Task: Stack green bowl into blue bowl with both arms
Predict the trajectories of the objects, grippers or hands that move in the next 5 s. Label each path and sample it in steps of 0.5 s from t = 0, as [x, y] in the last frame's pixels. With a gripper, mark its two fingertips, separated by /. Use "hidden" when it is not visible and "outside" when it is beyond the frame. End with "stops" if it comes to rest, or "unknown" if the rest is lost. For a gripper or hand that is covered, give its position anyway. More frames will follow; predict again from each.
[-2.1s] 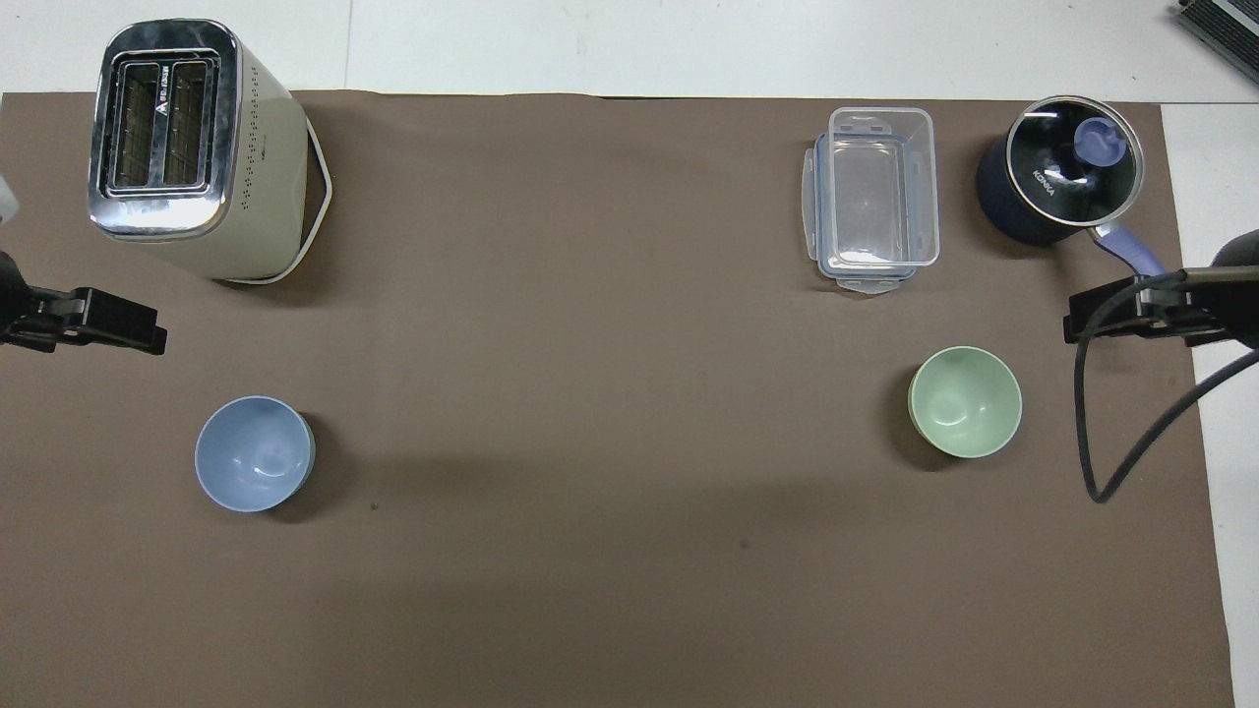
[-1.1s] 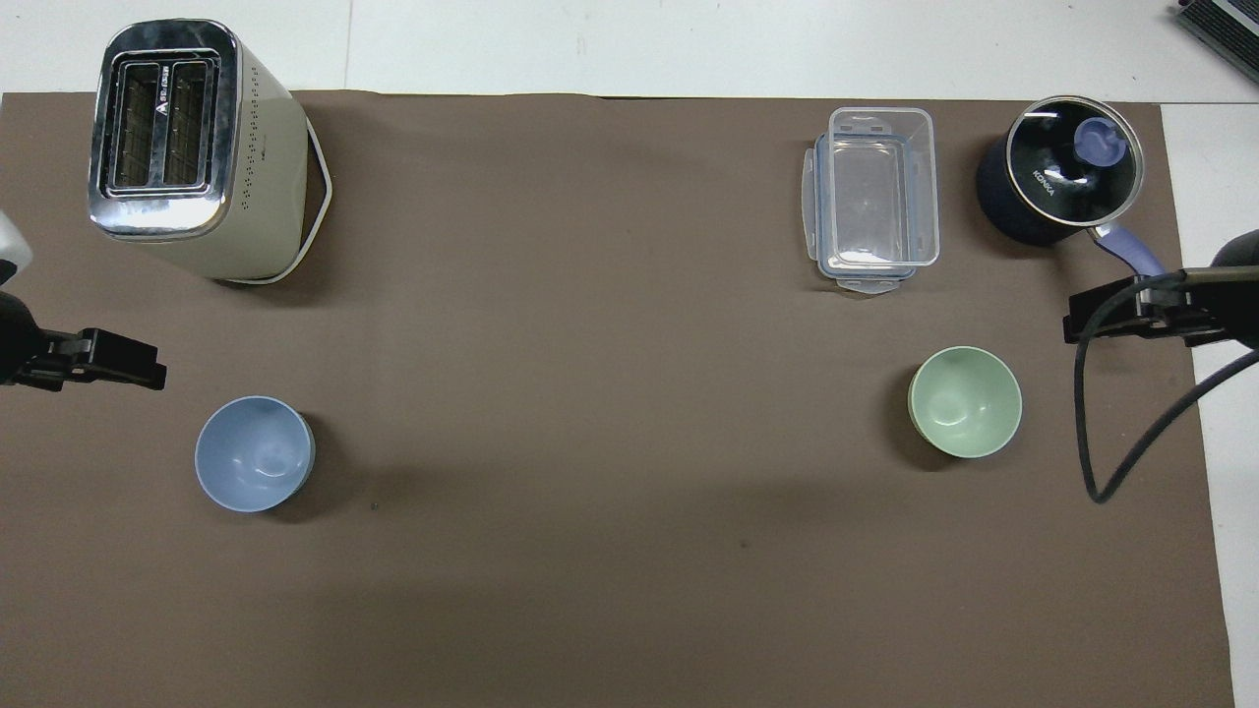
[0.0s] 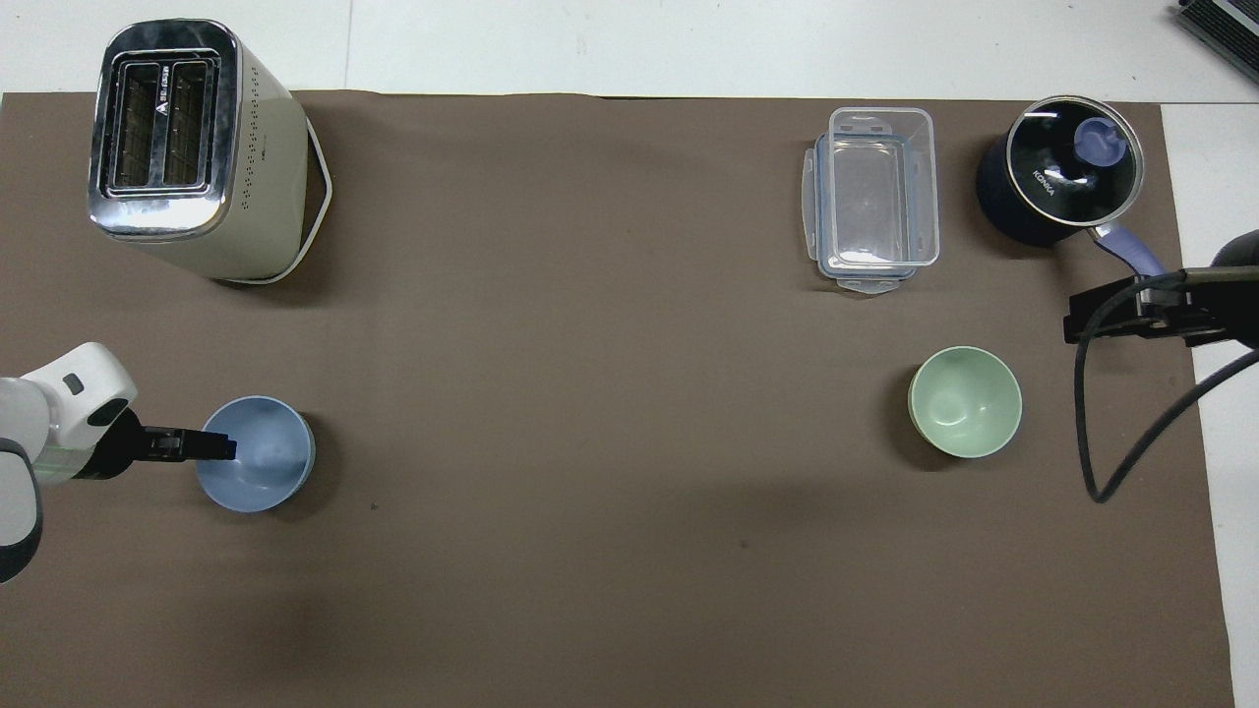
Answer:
blue bowl: [254, 454] [255, 455] [258, 446] [279, 412] [408, 405] [545, 434] [584, 484] stops
robot's left gripper: [226, 446]/[157, 447] [238, 467]/[211, 467] [209, 446]/[205, 446] [226, 413]/[223, 414] [368, 399]/[365, 399] [514, 438]/[510, 439] [541, 486]/[529, 488] [488, 400]/[421, 410] [343, 347]/[268, 349] [228, 329]/[135, 323] [182, 341]/[78, 332]
robot's right gripper: [1193, 331]/[1075, 327] [1193, 331]/[1076, 327] [1193, 331]/[1076, 327] [1193, 331]/[1076, 327] [1194, 331]/[1077, 327] [1194, 331]/[1077, 327] [1194, 331]/[1077, 327] [1183, 314]/[1068, 311] [1164, 319]/[1062, 316] [1090, 370]/[1008, 366] [1066, 391]/[994, 387]

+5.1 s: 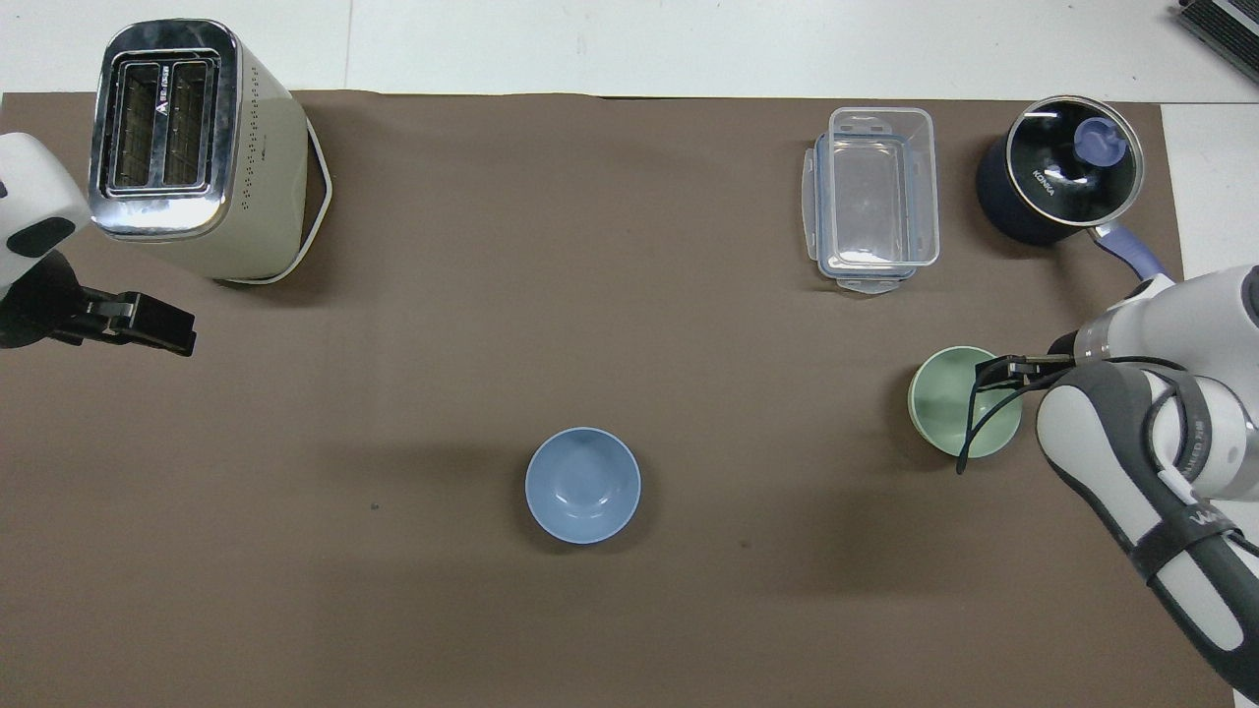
green bowl: [964, 401] [961, 398] [953, 397] [904, 416] [782, 452] [632, 474] [584, 478] stops
robot's right gripper: [1062, 393]/[991, 389] [1033, 402]/[993, 400] [1016, 402]/[1011, 402] [986, 420]/[982, 420] [842, 447]/[838, 447] [692, 470]/[688, 471] [647, 477]/[643, 477] [645, 483]/[641, 483] [656, 480]/[628, 480] [724, 443]/[645, 437] [921, 376]/[829, 368]

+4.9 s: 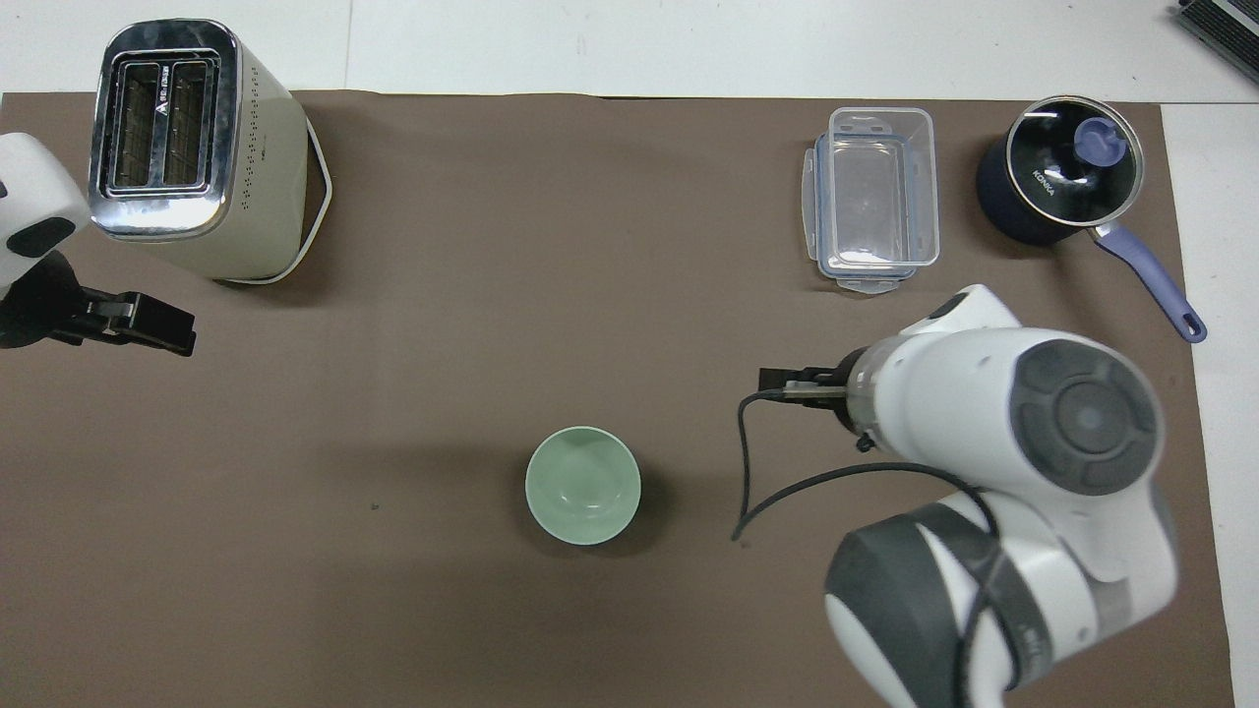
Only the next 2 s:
robot's right gripper: [869, 391]/[780, 385] [1097, 312]/[991, 301] [1189, 312]/[1070, 299] [1203, 313]/[1082, 309] [1191, 313]/[1072, 312]

